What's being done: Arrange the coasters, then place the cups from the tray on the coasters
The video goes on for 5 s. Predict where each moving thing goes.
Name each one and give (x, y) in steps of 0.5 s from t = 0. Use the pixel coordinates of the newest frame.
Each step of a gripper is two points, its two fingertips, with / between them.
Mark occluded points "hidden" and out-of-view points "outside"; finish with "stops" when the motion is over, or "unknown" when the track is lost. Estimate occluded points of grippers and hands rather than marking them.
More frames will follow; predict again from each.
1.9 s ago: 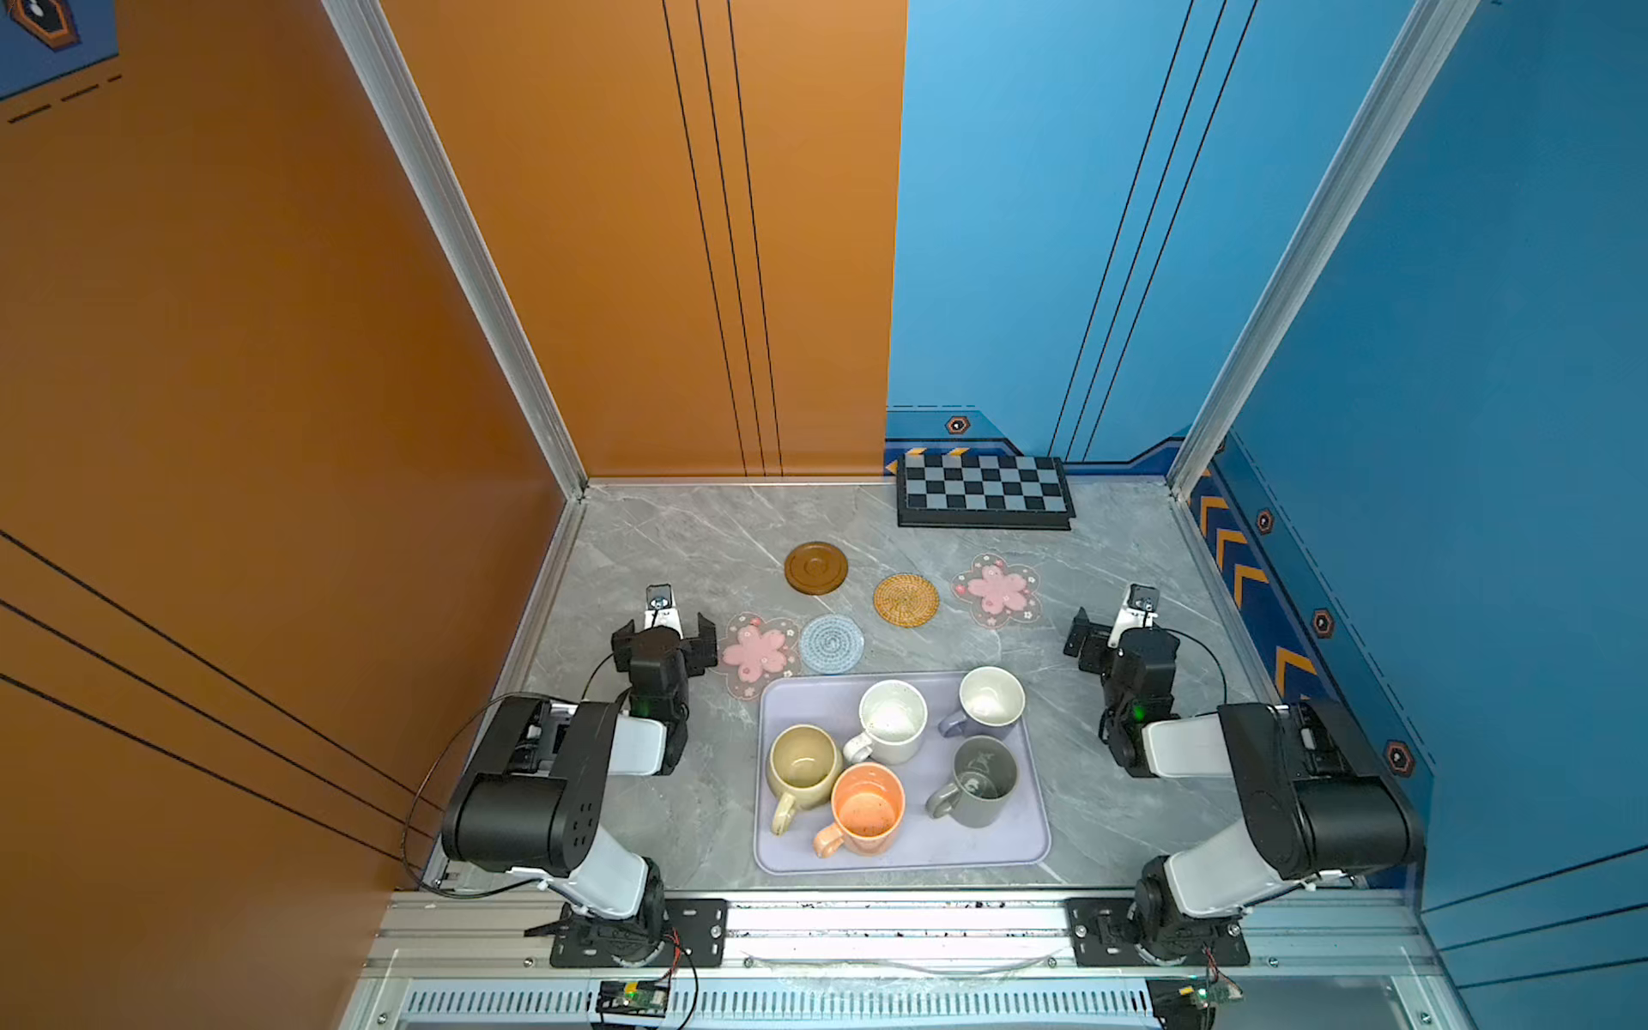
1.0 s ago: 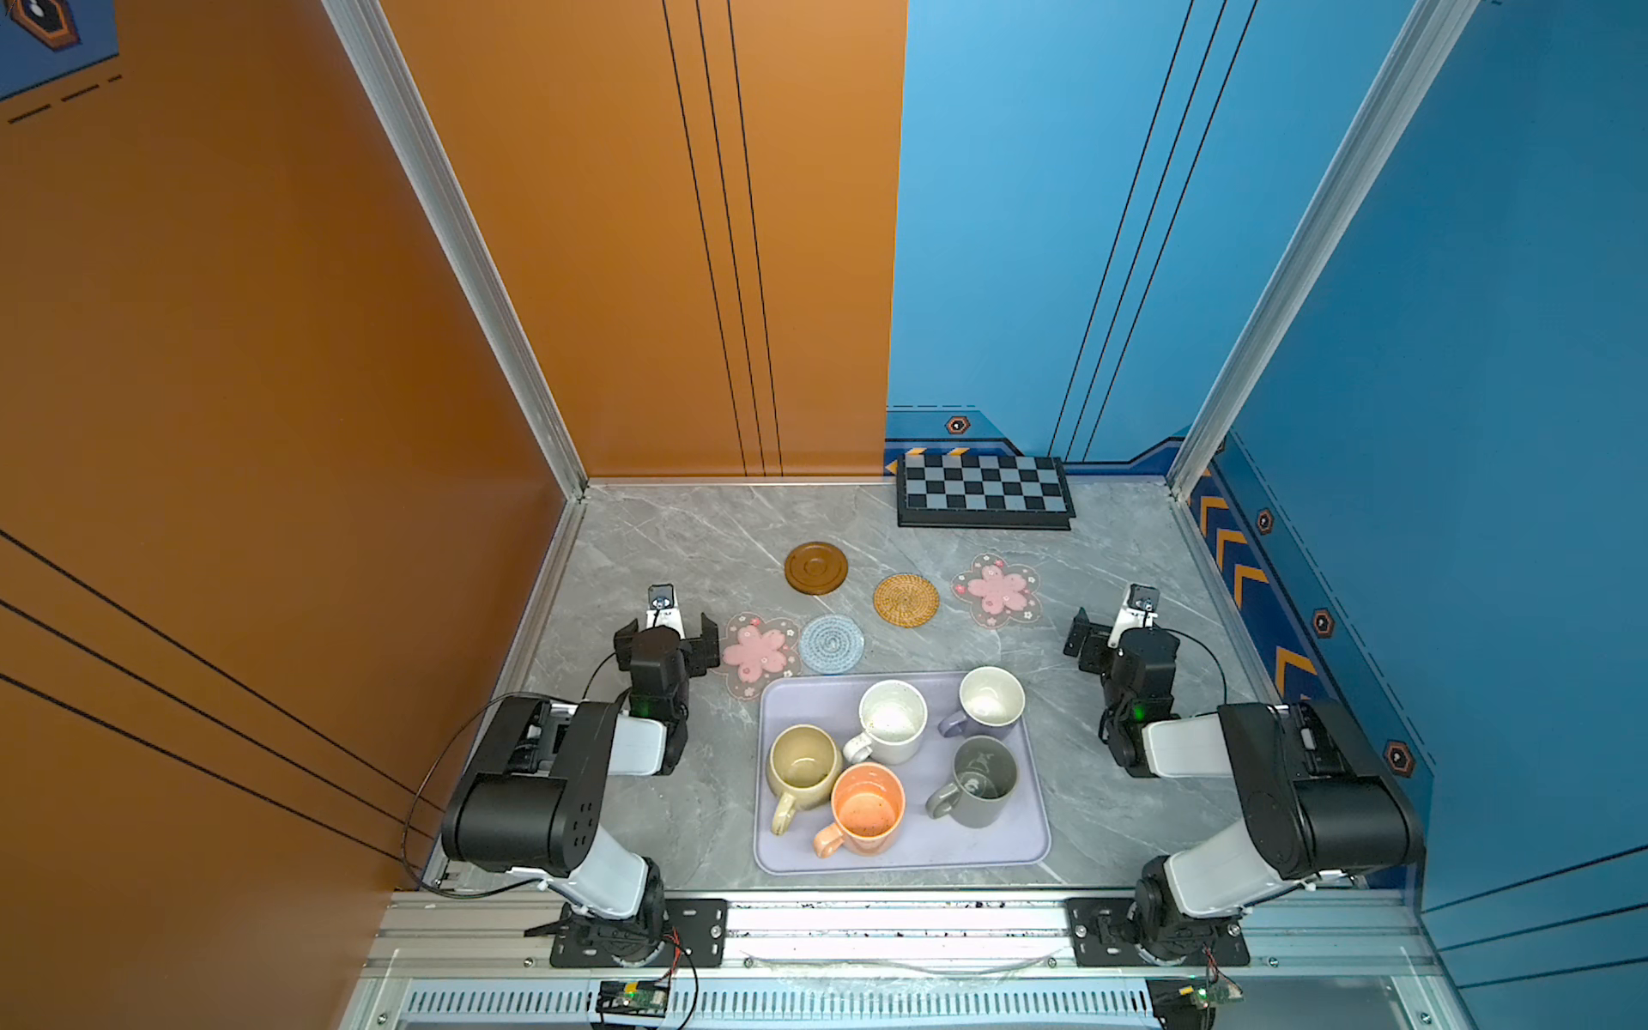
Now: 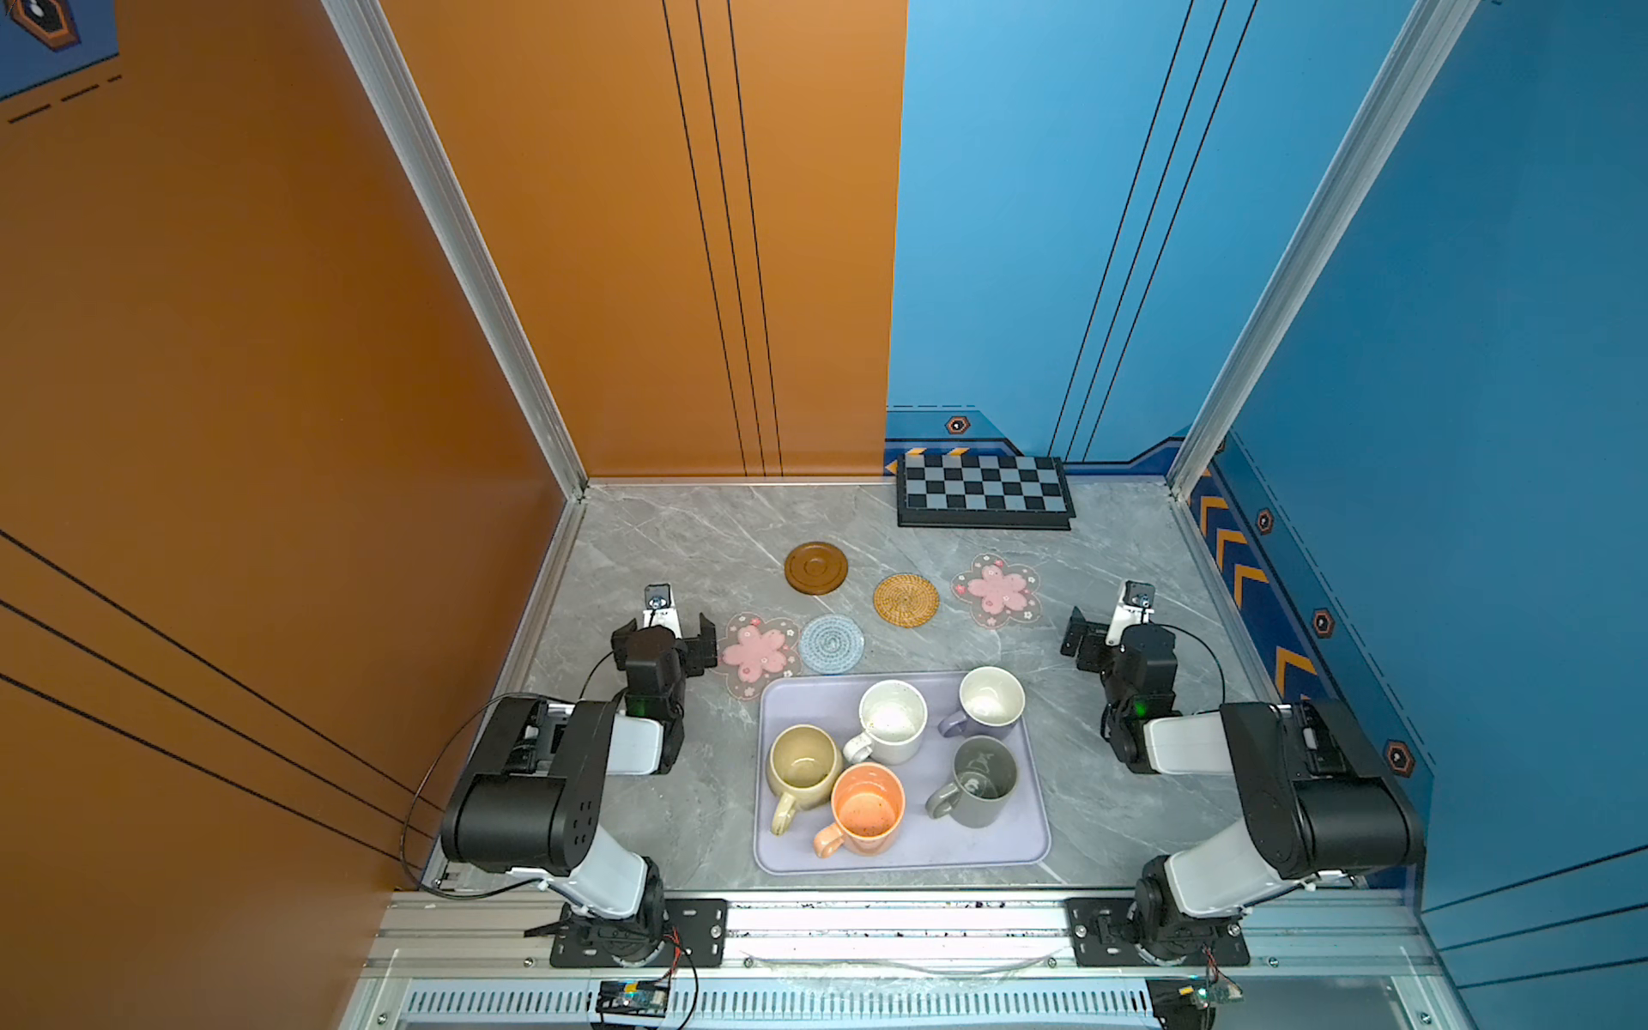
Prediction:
robot's left gripper: (640, 622)/(701, 618) (620, 608)/(684, 599) (615, 568)/(684, 557) (640, 555)/(708, 549) (682, 579)/(744, 574) (720, 625)/(770, 618) (748, 635)/(791, 630) (765, 660)/(808, 657) (763, 663)/(806, 663) (747, 668)/(788, 669) (766, 666)/(807, 672)
robot's right gripper: (1076, 611)/(1140, 622) (1074, 613)/(1138, 623) (1089, 590)/(1155, 601) (1111, 551)/(1184, 563) (1091, 550)/(1163, 559) (1079, 532)/(1151, 539) (1055, 520)/(1122, 525) (1048, 531)/(1114, 531) stops

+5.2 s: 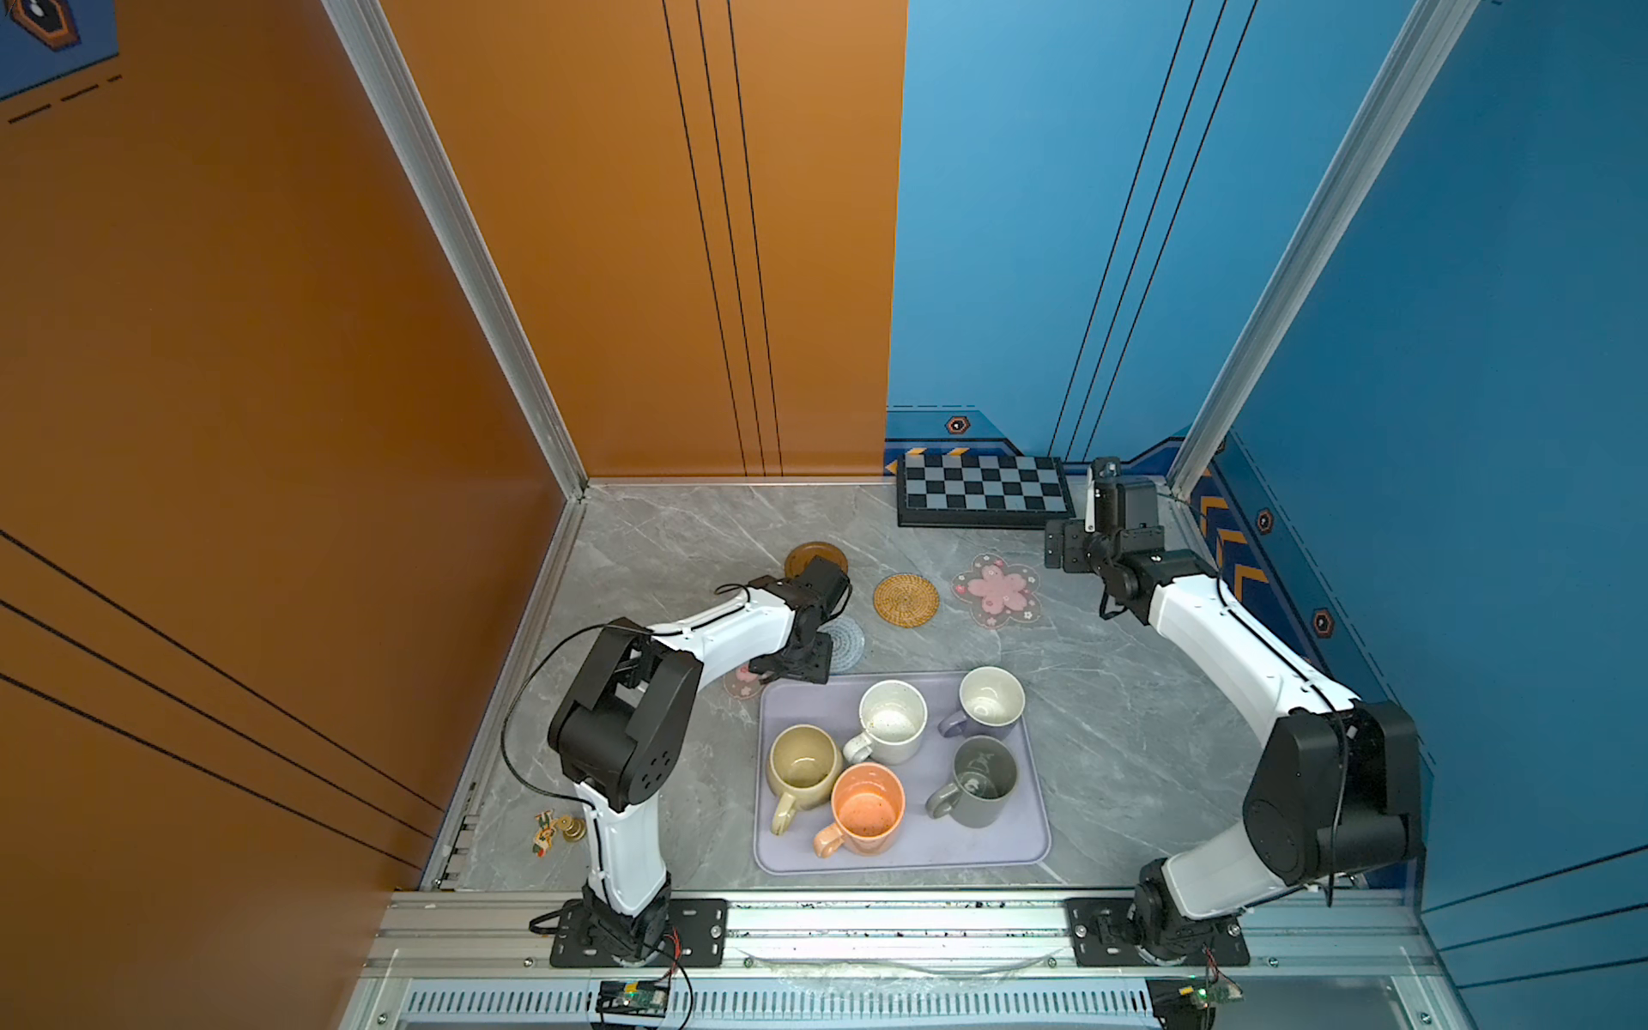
pink flower-shaped coaster: (765, 657) (759, 657) (752, 656) (730, 650) (710, 645) (699, 642) (698, 640) (698, 637) (697, 634) (695, 629) (691, 620)
robot's left gripper: (771, 665)/(812, 672) (765, 668)/(804, 672) (754, 671)/(788, 670) (738, 666)/(766, 663) (729, 658)/(752, 654) (723, 653)/(754, 648) (695, 705)/(723, 696) (669, 706)/(696, 694) (670, 687)/(704, 675) (665, 692)/(700, 678) (670, 671)/(704, 658)
robot's right gripper: (1055, 534)/(1123, 533) (1053, 536)/(1121, 534) (1048, 536)/(1116, 534) (1035, 545)/(1102, 540) (1039, 547)/(1108, 540) (1035, 556)/(1103, 548) (1031, 564)/(1099, 555) (1039, 572)/(1109, 564) stops

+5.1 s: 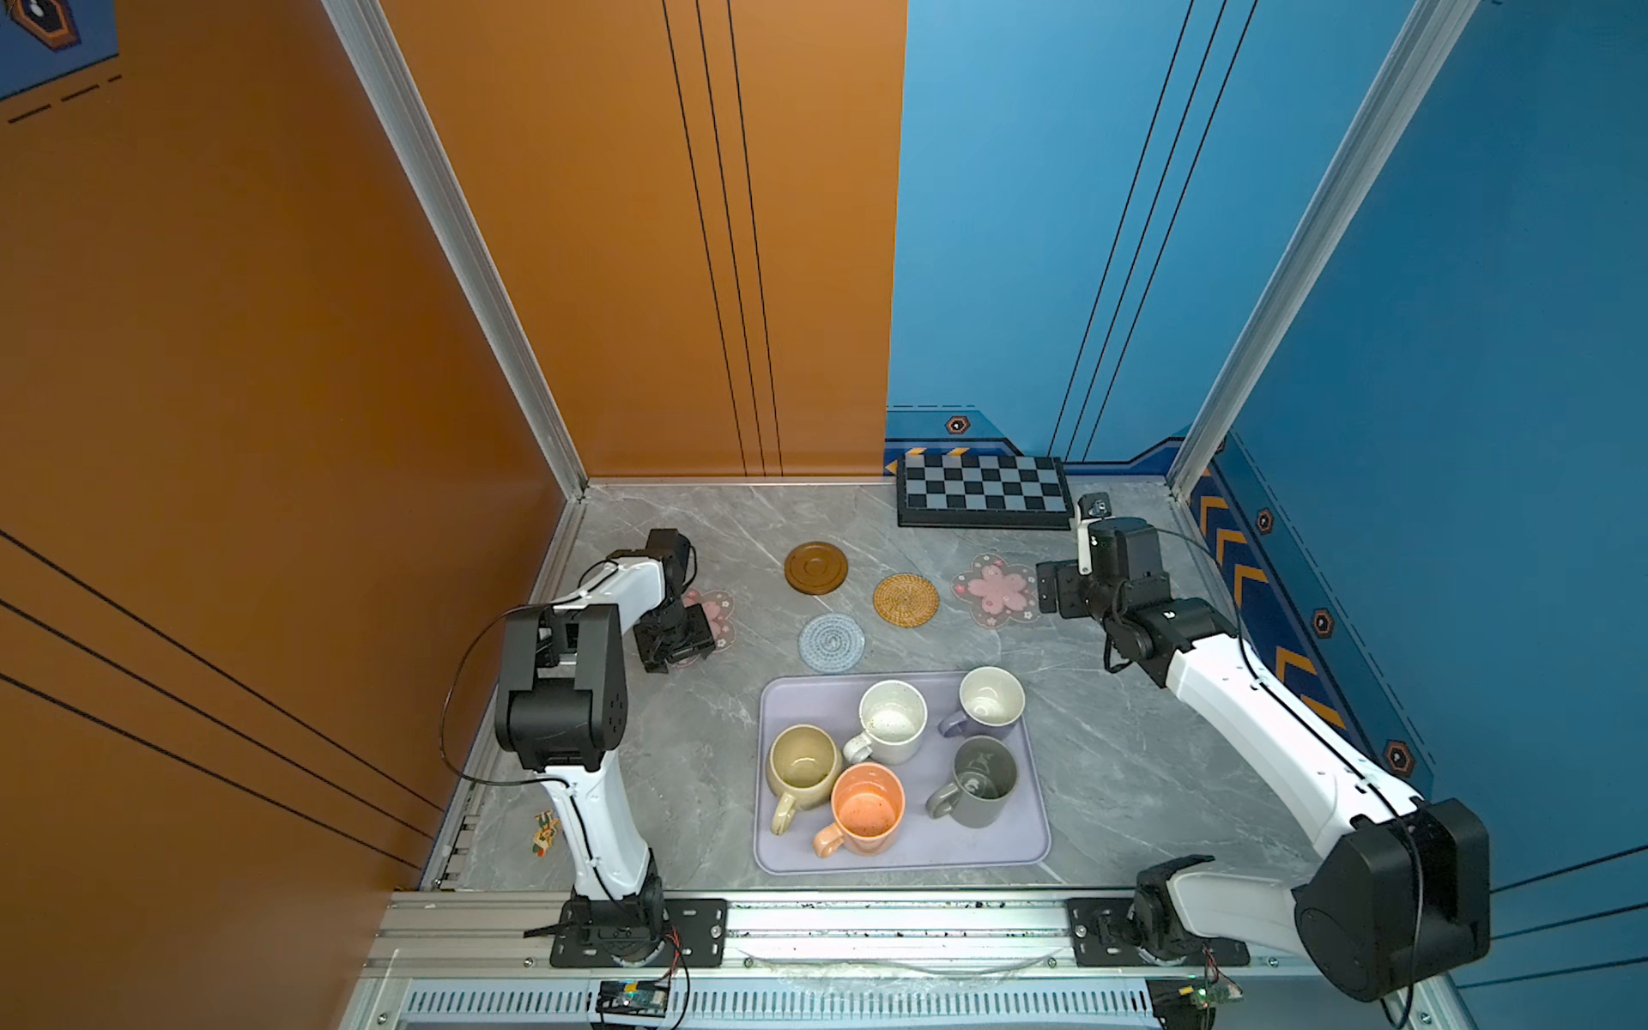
robot's left gripper: (669, 669)/(703, 656) (656, 648)/(692, 638) (643, 646)/(680, 640) (609, 613)/(632, 602) (624, 629)/(637, 622) (635, 626)/(648, 619) (652, 613)/(665, 606) (654, 612)/(670, 604) (640, 565)/(662, 554) (673, 586)/(696, 577) (674, 600)/(697, 592)
robot's right gripper: (1046, 572)/(1117, 565) (1043, 574)/(1114, 566) (1036, 571)/(1107, 561) (1029, 572)/(1099, 561) (1024, 576)/(1093, 564) (1022, 579)/(1090, 567) (1022, 579)/(1090, 567) (1018, 580)/(1086, 567) (985, 581)/(1048, 567) (935, 581)/(983, 568) (956, 592)/(999, 580)

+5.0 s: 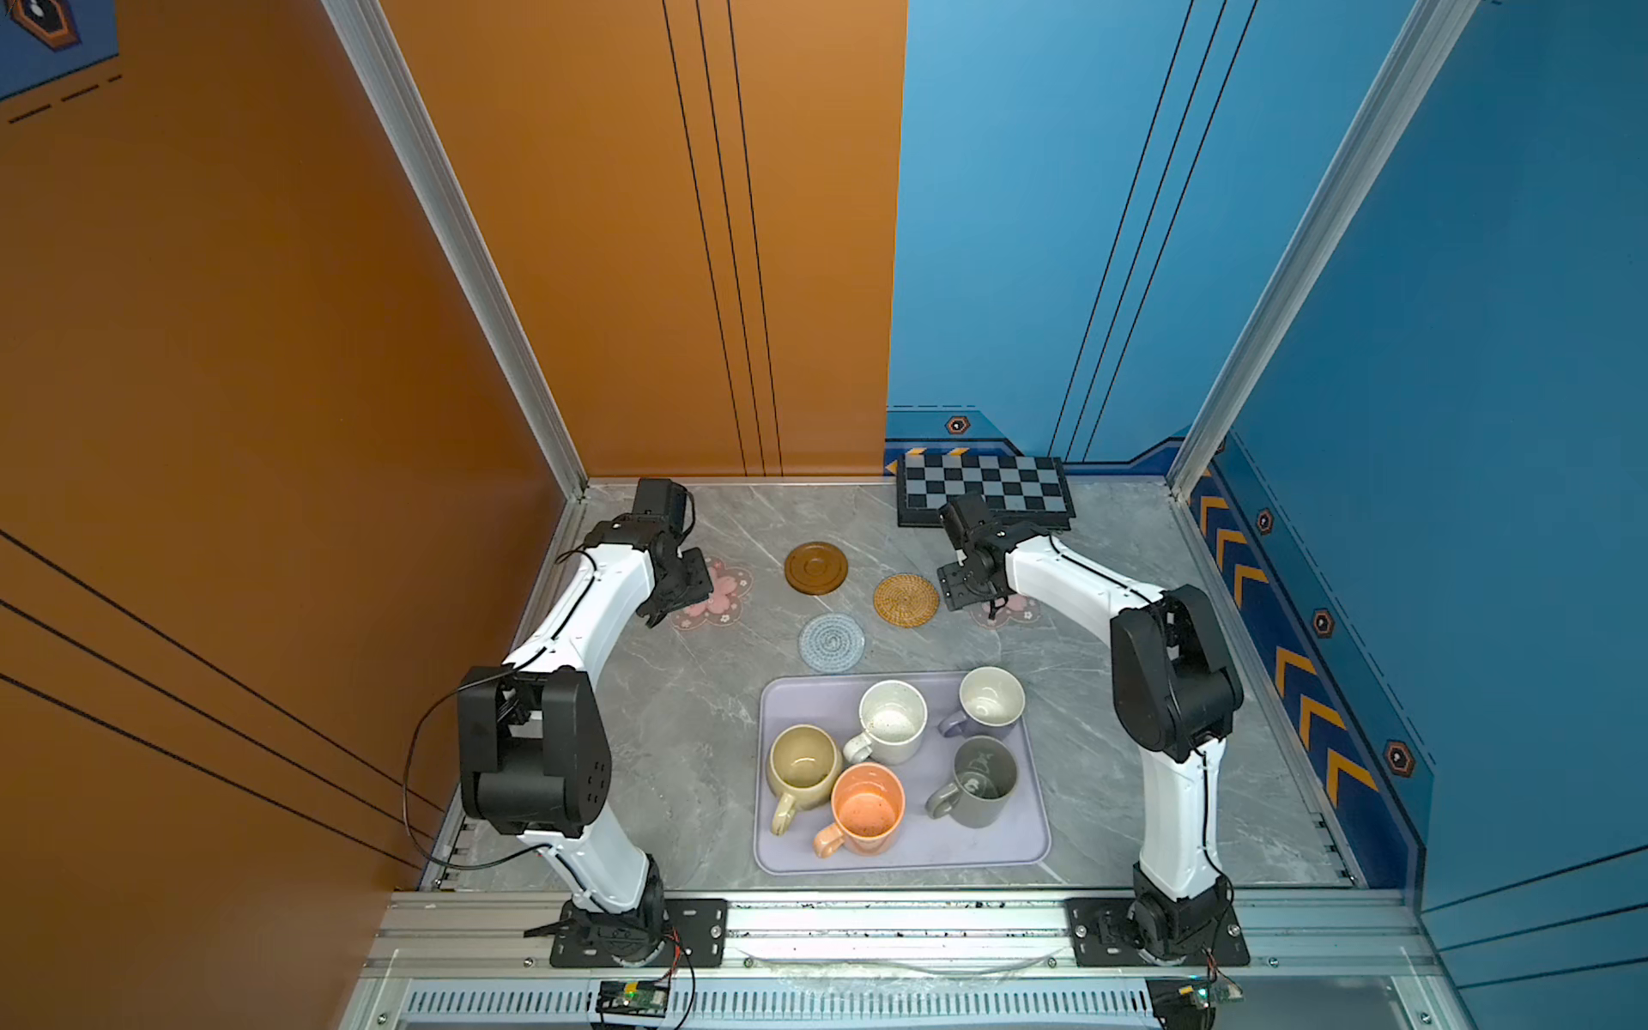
robot's right gripper: (956, 592)/(999, 580) (957, 607)/(998, 597) (966, 605)/(1007, 596) (992, 599)/(1032, 596) (1001, 605)/(1045, 603) (1019, 591)/(1073, 589) (1018, 575)/(1068, 575) (1018, 579)/(1066, 582) (1011, 591)/(1059, 592) (1016, 610)/(1066, 612) (976, 597)/(1025, 591)

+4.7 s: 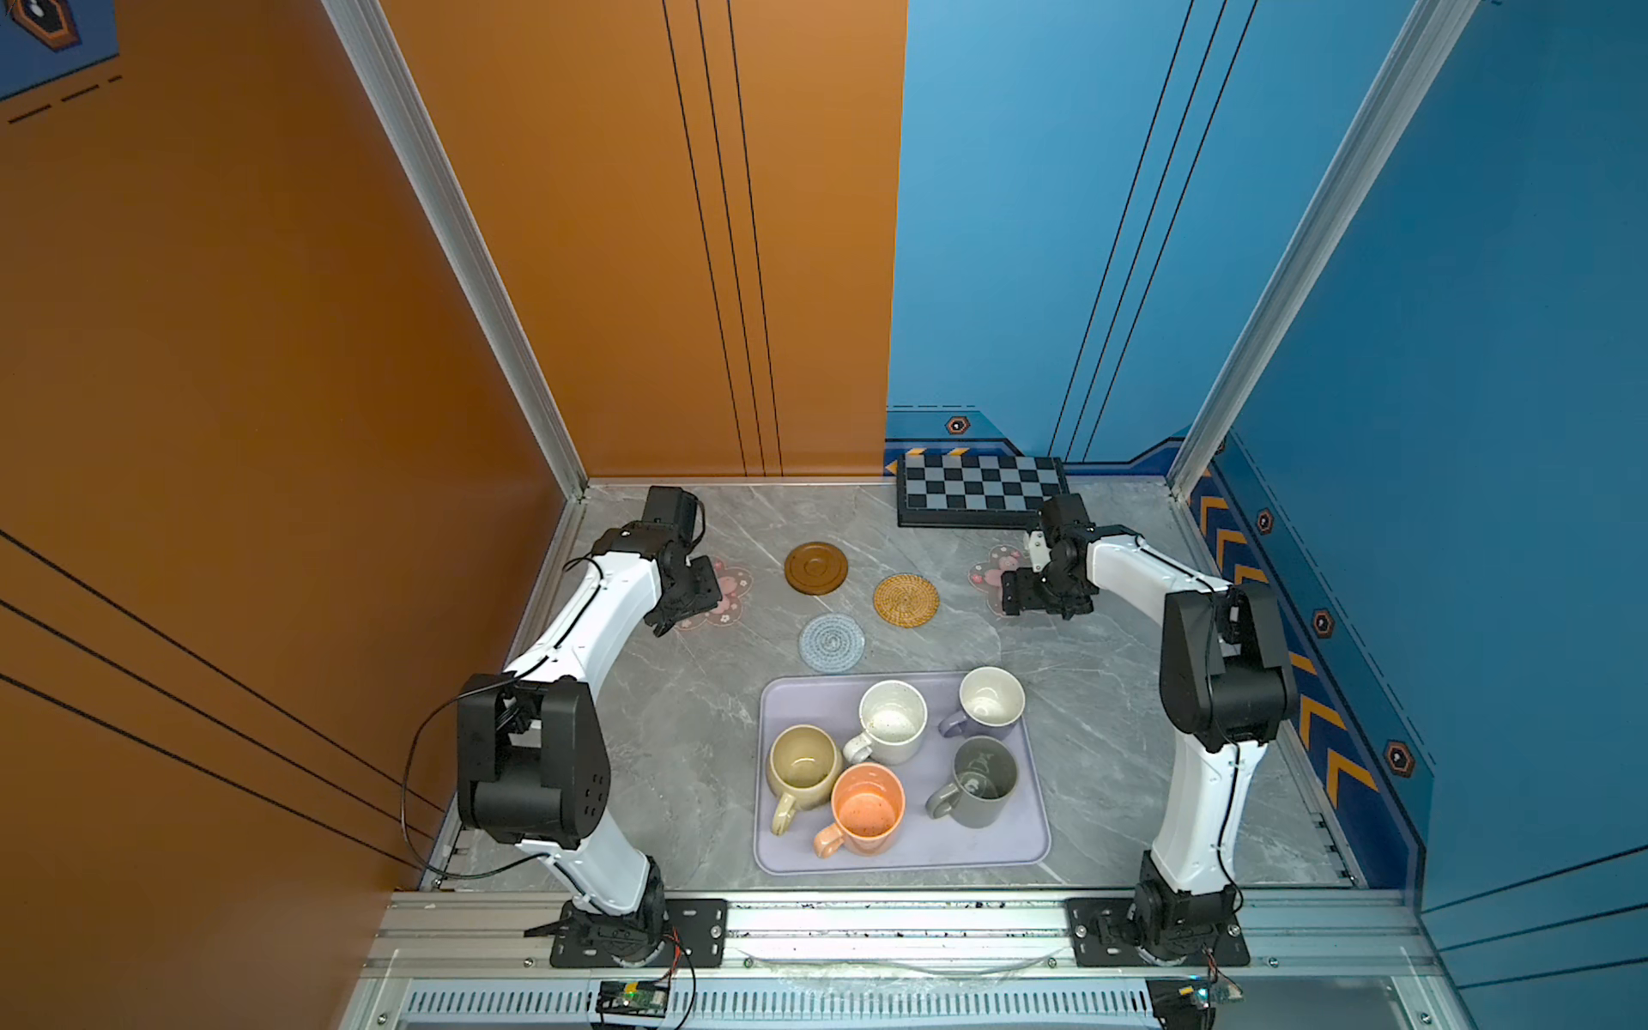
robot's right gripper: (1004, 606)/(1054, 605) (973, 587)/(1023, 579) (971, 597)/(1019, 587) (964, 576)/(1014, 571) (962, 572)/(1013, 568) (969, 576)/(1019, 571) (987, 573)/(1038, 571) (985, 570)/(1037, 568) (948, 575)/(1000, 567) (907, 602)/(953, 593) (903, 608)/(923, 606)

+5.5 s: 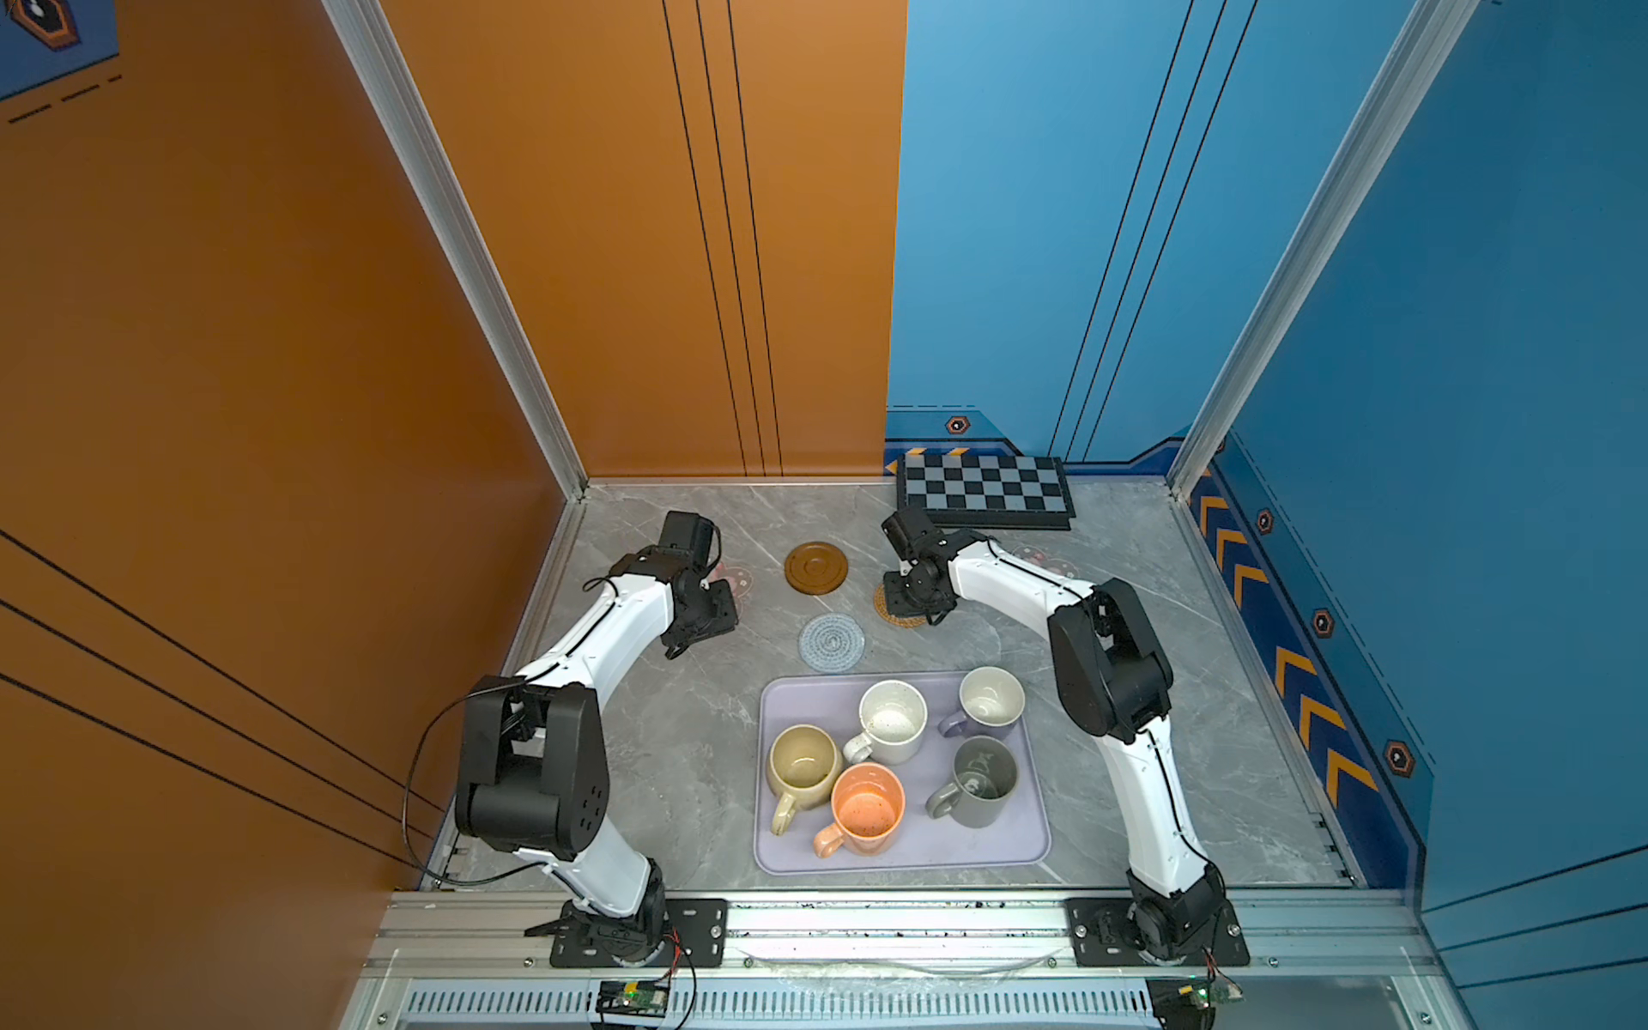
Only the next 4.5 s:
round tan woven coaster: (904, 600) (923, 595) (939, 591) stops
robot's left gripper: (705, 629)/(727, 622) (706, 629)/(728, 622) (714, 620)/(737, 613) (729, 613)/(751, 607) (739, 607)/(761, 602) (738, 607)/(761, 602) (738, 605)/(761, 600) (753, 588)/(774, 583) (804, 567)/(813, 566) (820, 561)/(823, 561)
robot's right gripper: (898, 605)/(912, 604) (915, 599)/(929, 598) (941, 594)/(954, 594) (955, 590)/(968, 590) (956, 590)/(968, 590) (953, 593)/(965, 592) (948, 594)/(972, 592) (950, 563)/(981, 562) (965, 566)/(997, 564) (996, 553)/(1030, 553)

